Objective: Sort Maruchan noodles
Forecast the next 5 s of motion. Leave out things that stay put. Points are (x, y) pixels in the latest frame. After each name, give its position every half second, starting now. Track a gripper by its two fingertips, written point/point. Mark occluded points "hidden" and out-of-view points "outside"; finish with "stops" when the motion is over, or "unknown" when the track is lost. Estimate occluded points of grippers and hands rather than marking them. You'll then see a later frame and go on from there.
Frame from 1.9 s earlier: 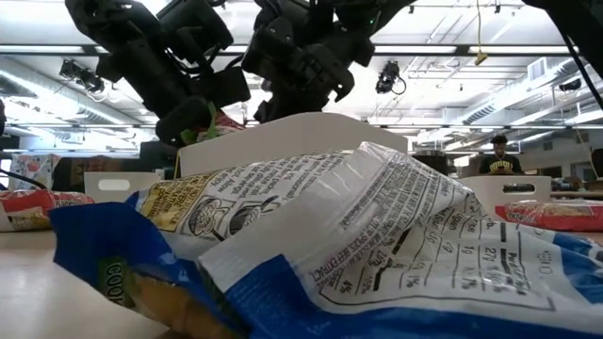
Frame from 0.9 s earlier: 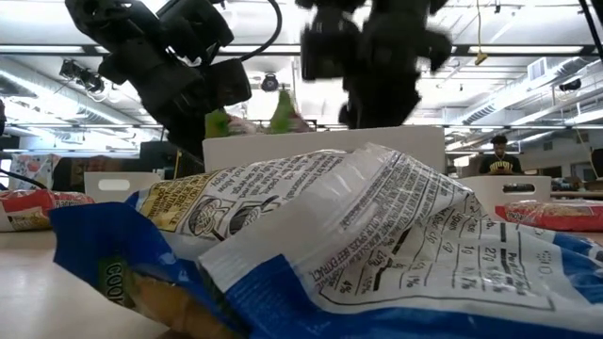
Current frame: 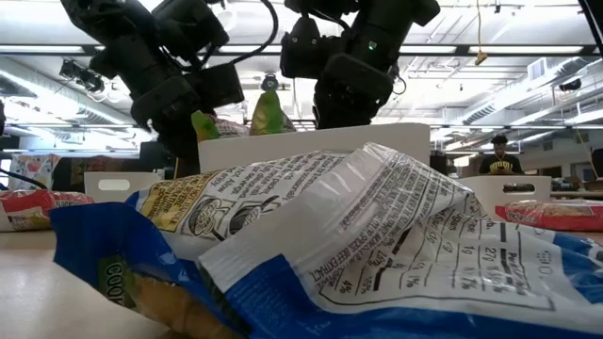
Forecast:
robot's left gripper: (233, 186)/(232, 185) (155, 149)/(147, 136) (135, 101)/(118, 77) outside outside outside outside outside outside outside outside
robot's right gripper: (311, 170)/(311, 169) (328, 144)/(325, 145) outside/(382, 15) (373, 123)/(366, 125) (337, 64)/(334, 80) (380, 147)/(377, 148) (338, 151)/(342, 151) (329, 94)/(330, 103) (331, 95)/(330, 102) (343, 90)/(340, 100) (345, 77)/(342, 91)

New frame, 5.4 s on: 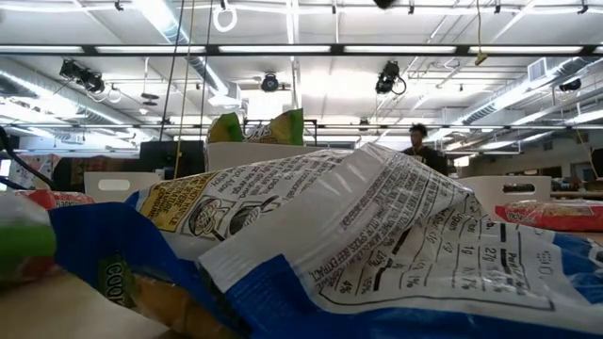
chili shrimp noodle packet: (5, 240) (133, 121) (216, 81) (290, 17) hidden hidden hidden hidden hidden hidden hidden
robot's left gripper: outside (82, 0)/outside (205, 41)/(206, 39) outside outside outside outside outside outside outside (167, 21)/outside
robot's right gripper: outside outside outside (435, 47)/(418, 30) (377, 23)/(378, 37) outside outside outside outside outside (300, 33)/(310, 46)

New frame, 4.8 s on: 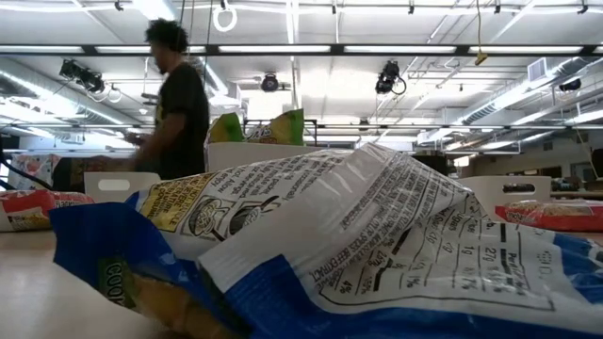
white plastic bin: (309, 191) (309, 191) (309, 191) (337, 190) stops
green and pink noodle packet: (231, 164) (231, 164) (231, 164) (262, 161) (272, 163) (277, 164) (277, 164) (275, 165) (271, 167) (269, 168) (277, 166)
green and pink noodle packet: (276, 161) (276, 161) (276, 161) (310, 159) (327, 160) (334, 163) (334, 163) (331, 164) (326, 167) (320, 167) (329, 166)
chili shrimp noodle packet: hidden (347, 92) (351, 149) (349, 154) (336, 123) (358, 156) (358, 156) (355, 158) (349, 162) (347, 144) (354, 152)
robot's left gripper: outside (156, 123)/(143, 111) (208, 196)/(209, 199) (252, 197)/(252, 203) (247, 204)/(245, 212) (250, 200)/(249, 206) (251, 204)/(252, 211) (250, 210)/(249, 217) (250, 210)/(250, 215) (251, 204)/(252, 212) (278, 177)/(280, 188)
robot's right gripper: outside (341, 92)/(354, 100) (332, 152)/(350, 157) (328, 168)/(355, 172) (309, 106)/(340, 122) (314, 109)/(342, 122) (337, 104)/(334, 105) (358, 124)/(375, 133) (338, 165)/(360, 168) (345, 132)/(352, 135) (360, 159)/(368, 162)

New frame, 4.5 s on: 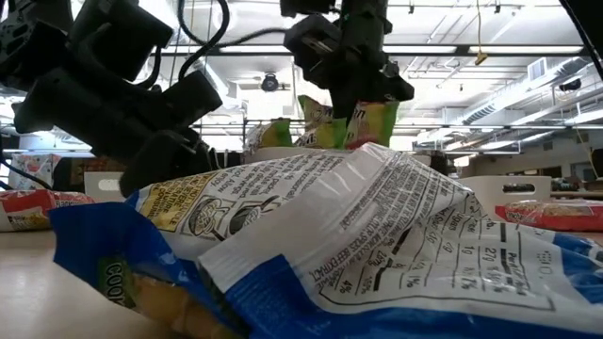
white plastic bin: (337, 192) (341, 192) (345, 191) (349, 191) (349, 191) (328, 190) (297, 190) (301, 188) stops
green and pink noodle packet: (269, 168) (277, 166) (284, 165) (291, 164) (291, 164) (265, 162) (217, 160) (229, 158) stops
green and pink noodle packet: (320, 167) (329, 166) (339, 165) (348, 165) (348, 165) (330, 164) (270, 160) (283, 159) stops
chili shrimp noodle packet: (347, 144) (354, 152) (362, 160) (369, 168) (369, 168) (372, 167) (323, 162) (334, 163) stops
robot's left gripper: (251, 204)/(252, 212) (278, 177)/(280, 188) (284, 176)/(286, 186) (238, 161)/(235, 167) (192, 161)/(187, 156) (192, 168)/(183, 164) (186, 167)/(172, 165) (118, 127)/(77, 100) (25, 118)/outside (56, 94)/outside (36, 72)/outside
robot's right gripper: (345, 132)/(352, 135) (360, 159)/(368, 162) (348, 161)/(362, 166) (335, 121)/(360, 136) (421, 135)/(433, 128) (421, 188)/(439, 189) (445, 54)/(444, 94) outside outside outside outside

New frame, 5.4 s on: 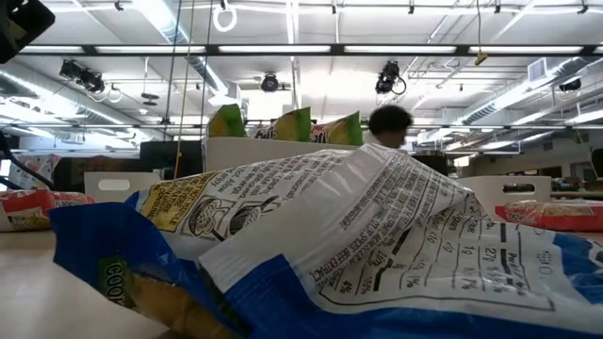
green, pink and white noodle packet: hidden hidden hidden (584, 196) (581, 207) (575, 212) (568, 212) (562, 212) (555, 212) stops
robot's left gripper: outside (26, 46)/outside outside outside outside outside outside (1, 31)/outside outside (51, 66)/outside (58, 66)/outside
robot's right gripper: outside outside outside (493, 116)/(505, 128) outside outside outside outside outside (457, 95)/(442, 111) (488, 166)/(472, 176)

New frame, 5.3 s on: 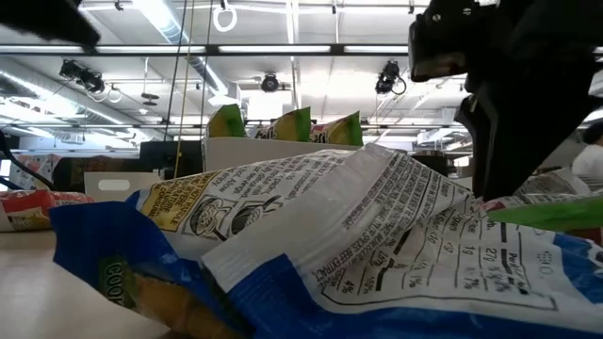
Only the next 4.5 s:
green and pink noodle packet: (283, 159) (283, 159) (283, 159) (280, 159) (277, 158) (274, 159) (274, 158) (271, 155) (269, 152) (268, 150)
chili shrimp noodle packet: (334, 163) (334, 163) (334, 163) (330, 163) (325, 163) (319, 165) (319, 164) (314, 161) (310, 158) (307, 156)
green, pink and white noodle packet: (554, 213) (520, 190) (356, 26) (353, 88) (346, 139) (331, 145) (337, 155) (332, 156) (328, 158) (326, 159)
robot's left gripper: (90, 33)/outside (116, 16)/outside (129, 27)/outside (137, 56)/(104, 30) (140, 60)/(109, 36) (136, 63)/(104, 39) (109, 160)/(92, 157) (173, 169)/(163, 168) (200, 148)/(190, 148) (197, 152)/(185, 157)
robot's right gripper: (493, 206)/(482, 204) (449, 149)/(448, 149) outside (329, 86)/(329, 86) (309, 128)/(309, 129) (307, 123)/(306, 126) (357, 122)/(350, 126) (360, 185)/(349, 184) (335, 160)/(326, 162) (386, 140)/(375, 144)

